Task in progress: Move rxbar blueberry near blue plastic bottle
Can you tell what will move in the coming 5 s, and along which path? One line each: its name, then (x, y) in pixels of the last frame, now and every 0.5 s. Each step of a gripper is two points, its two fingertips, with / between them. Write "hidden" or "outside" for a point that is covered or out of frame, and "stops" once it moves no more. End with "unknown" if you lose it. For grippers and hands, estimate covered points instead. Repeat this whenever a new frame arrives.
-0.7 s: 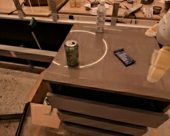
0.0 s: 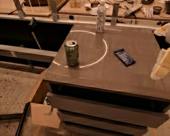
robot gripper: (153, 76)/(155, 32) (157, 75)/(163, 36) (161, 73)/(169, 40) (150, 74)/(169, 48) (147, 74)/(169, 51) (134, 74)/(160, 53) (122, 74)/(151, 54) (119, 70)/(148, 54) (119, 67)/(147, 52) (119, 65)/(143, 52) (119, 62)/(134, 54)

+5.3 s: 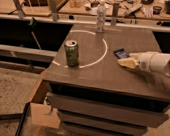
dark blue rxbar blueberry snack bar: (125, 57) (123, 56) (121, 51) (122, 43) (120, 40) (118, 37) (115, 35) (112, 34) (111, 33) (110, 33) (110, 34)
robot gripper: (119, 62)/(130, 55) (120, 58)/(128, 54) (119, 54)/(126, 49) (119, 45)/(127, 41) (117, 43)/(126, 39) (115, 40)/(123, 36) (112, 38)/(120, 34) (110, 37)/(117, 33) (108, 36)/(116, 32) (107, 35)/(116, 31) (105, 37)/(121, 31)

